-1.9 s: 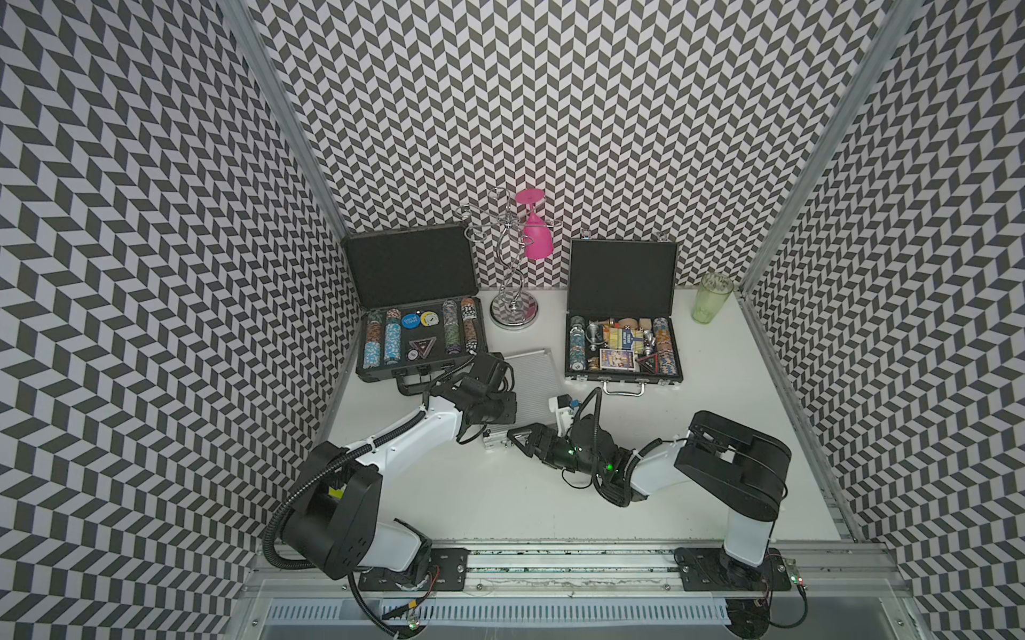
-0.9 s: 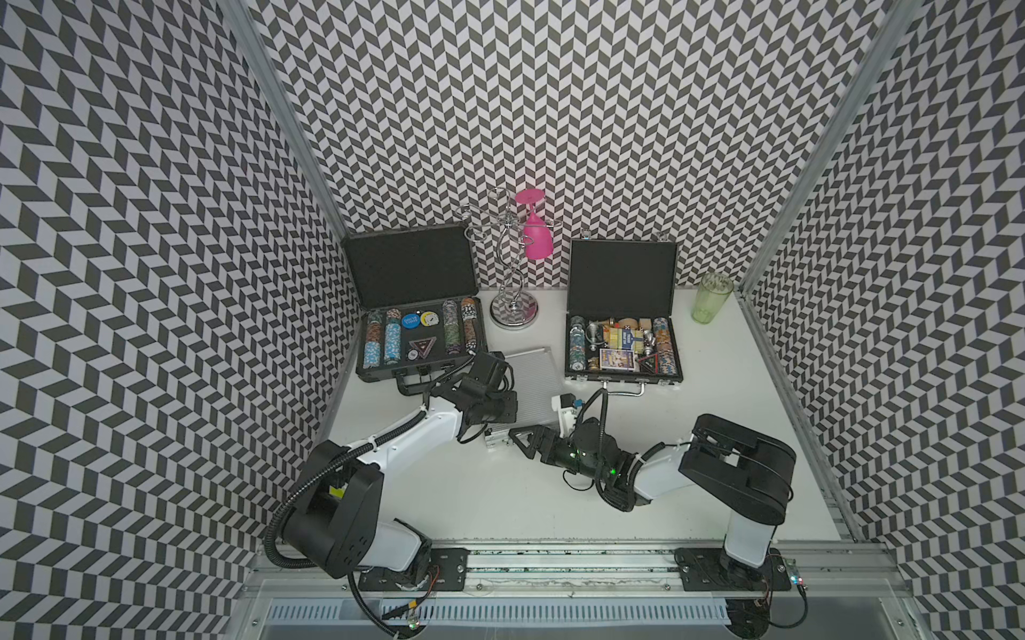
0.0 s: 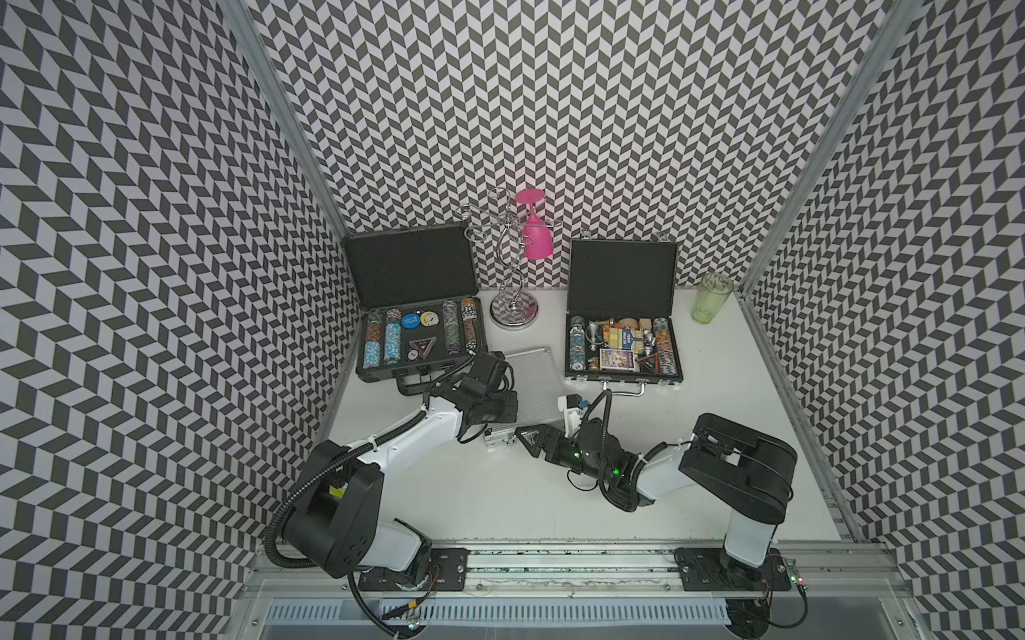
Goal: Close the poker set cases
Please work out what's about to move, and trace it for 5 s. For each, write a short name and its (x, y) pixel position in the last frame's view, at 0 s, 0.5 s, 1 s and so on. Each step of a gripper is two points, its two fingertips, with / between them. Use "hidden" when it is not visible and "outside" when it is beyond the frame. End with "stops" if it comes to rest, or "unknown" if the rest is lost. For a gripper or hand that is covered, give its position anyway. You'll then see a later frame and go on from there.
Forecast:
robot's left gripper: (505, 408)/(516, 408) (505, 408)/(516, 408) (507, 409)/(516, 409) (507, 409)/(517, 409) (507, 409)/(517, 409) (507, 409)/(517, 409) (509, 412)/(517, 412) (511, 414)/(519, 415) (509, 405)/(518, 405) (503, 371)/(521, 370) (498, 342)/(517, 340)
robot's right gripper: (517, 430)/(535, 437) (519, 433)/(536, 440) (516, 439)/(533, 448) (512, 430)/(530, 440) (514, 435)/(534, 446) (514, 432)/(534, 444) (515, 429)/(531, 441) (517, 430)/(531, 440) (523, 428)/(539, 440) (535, 428)/(554, 437) (539, 433)/(561, 436)

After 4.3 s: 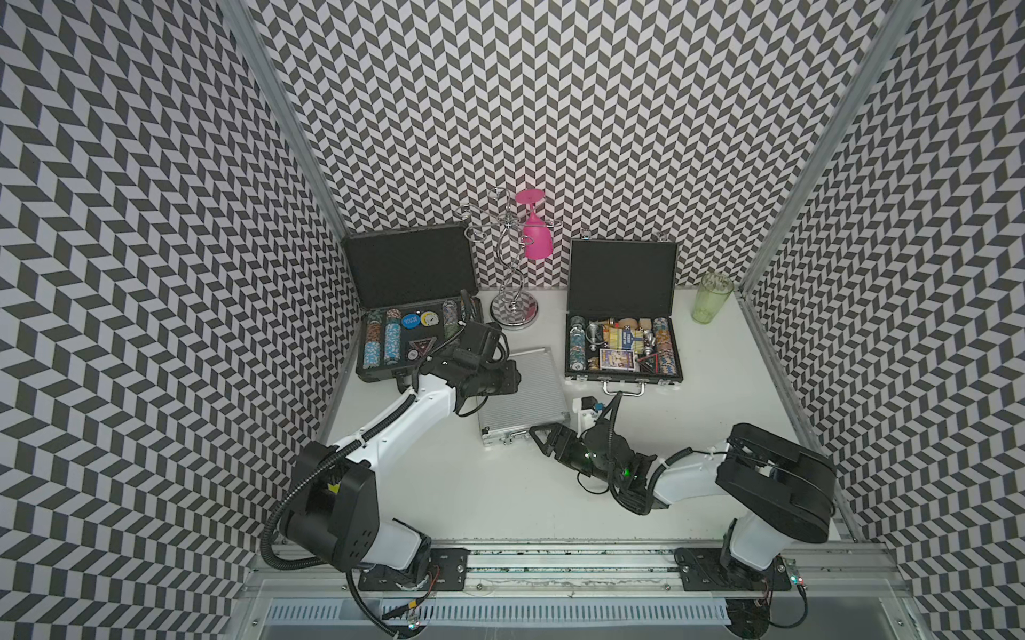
silver aluminium poker case: (520, 395) (520, 395) (520, 395) (520, 397) (520, 406) (519, 418) (520, 418) (535, 422) (553, 428) (572, 434) (618, 437)
robot's left gripper: (508, 379)/(520, 378) (499, 354)/(518, 352) (502, 346)/(520, 346) (513, 348)/(528, 350) (519, 360)/(532, 361) (502, 364)/(523, 364) (460, 410)/(495, 401) (479, 417)/(508, 411) (497, 425)/(525, 425) (526, 440)/(554, 441) (568, 446)/(595, 447)
robot's right gripper: (531, 429)/(548, 440) (538, 430)/(559, 435) (541, 434)/(564, 436) (545, 435)/(570, 437) (546, 429)/(573, 430) (543, 416)/(574, 416) (538, 407)/(571, 403) (535, 424)/(563, 419) (554, 436)/(580, 434) (583, 436)/(611, 437) (618, 420)/(656, 427)

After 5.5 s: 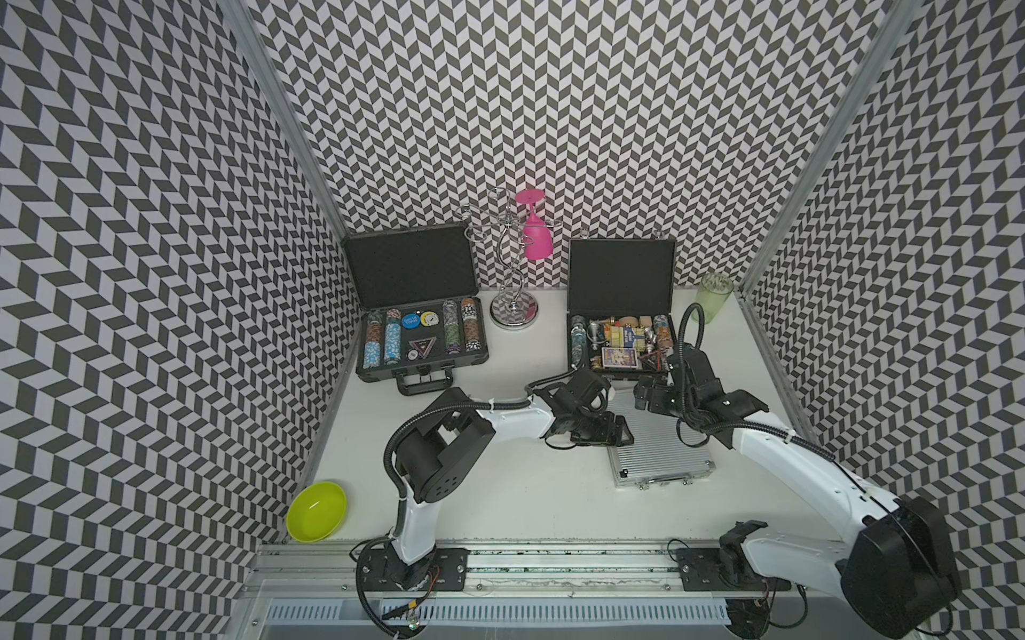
silver aluminium poker case: (655, 434) (665, 434) (665, 434) (668, 434) (698, 435) (706, 438) (707, 437) (721, 436) (739, 435) (750, 435) (753, 435)
robot's left gripper: (608, 441)/(634, 442) (592, 428)/(617, 429) (529, 410)/(554, 407) (521, 407)/(546, 403) (519, 408)/(544, 405) stops
robot's right gripper: (635, 390)/(674, 397) (636, 401)/(672, 406) (607, 429)/(644, 424) (623, 425)/(652, 422) (653, 416)/(683, 423) (640, 409)/(672, 414) (620, 457)/(647, 457) (645, 435)/(671, 444) (665, 424)/(690, 437) (677, 417)/(703, 431) (668, 389)/(693, 401)

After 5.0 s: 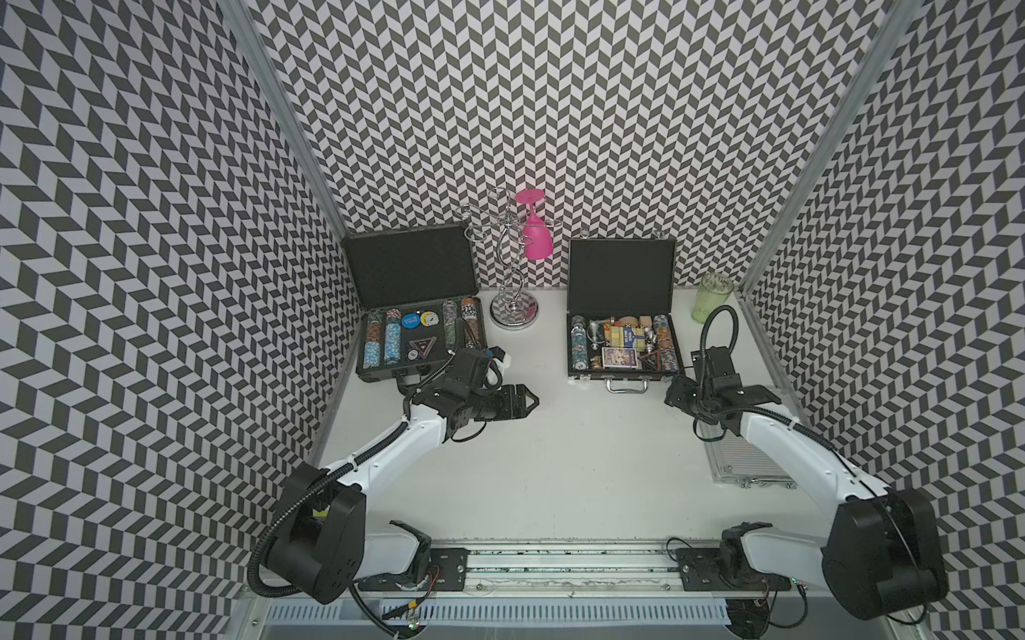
silver aluminium poker case: (753, 435) (753, 435) (753, 435) (753, 435) (753, 435) (752, 430) (751, 424) (742, 405) (733, 389) stops
robot's left gripper: (513, 404)/(538, 401) (510, 402)/(536, 398) (511, 399)/(537, 395) (524, 385)/(549, 382) (527, 388)/(551, 384) (525, 382)/(549, 379) (520, 390)/(545, 387) stops
robot's right gripper: (669, 391)/(694, 404) (644, 363)/(670, 371) (708, 364)/(738, 388) (779, 421)/(804, 460) (781, 442)/(805, 482) (781, 442)/(794, 477) (782, 437)/(788, 468) (772, 405)/(773, 434) (761, 391)/(767, 422) (746, 401)/(751, 433) (737, 395)/(740, 426)

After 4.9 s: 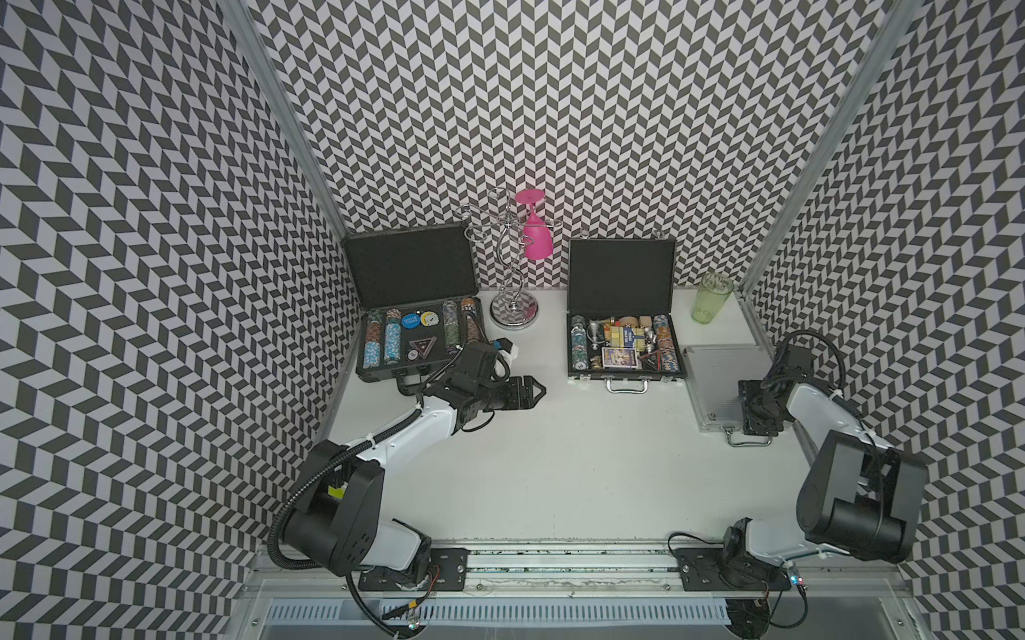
silver aluminium poker case: (733, 389) (732, 384) (730, 376) (733, 362) stops
robot's left gripper: (521, 392)/(545, 391) (520, 395)/(544, 393) (516, 396)/(541, 393) (515, 399)/(539, 397) (513, 395)/(538, 392) (509, 382)/(534, 379) (503, 383)/(529, 380) stops
robot's right gripper: (740, 396)/(744, 428) (731, 392)/(732, 420) (734, 384)/(734, 411) (739, 369)/(738, 395) (732, 357)/(739, 386) (664, 336)/(685, 349) (647, 365)/(668, 376) (652, 362)/(663, 379) (653, 373)/(659, 388) (654, 371)/(659, 384) (655, 370)/(659, 379)

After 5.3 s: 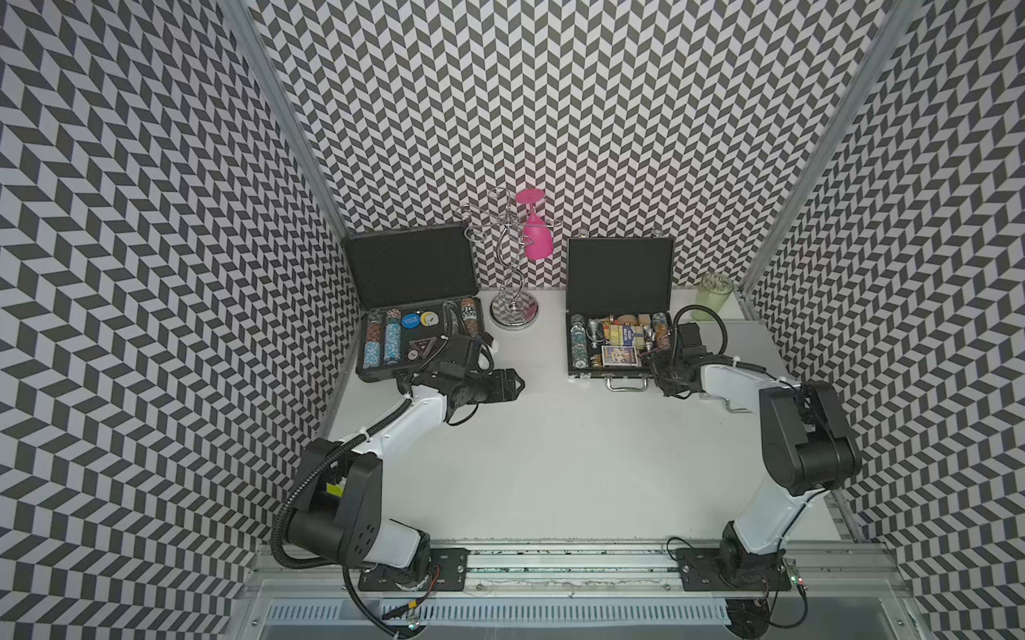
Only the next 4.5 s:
black poker case with chrome handle: (621, 309) (620, 309) (620, 309) (620, 309) (620, 309) (620, 309) (612, 323) (601, 350) (592, 378) (591, 384)
robot's left gripper: (497, 387)/(523, 384) (496, 387)/(521, 384) (498, 387)/(523, 384) (554, 360)/(564, 359) (561, 354)/(571, 352) (567, 357)/(571, 357) (563, 364)/(566, 364) (540, 402)/(543, 402) (525, 438)/(528, 438) (519, 427)/(537, 426)
robot's right gripper: (655, 371)/(656, 375) (655, 371)/(656, 373) (656, 389)/(660, 394) (661, 339)/(669, 344) (649, 341)/(658, 346) (643, 341)/(652, 345) (649, 337)/(659, 341) (661, 331)/(672, 335) (657, 353)/(669, 356) (647, 342)/(670, 349)

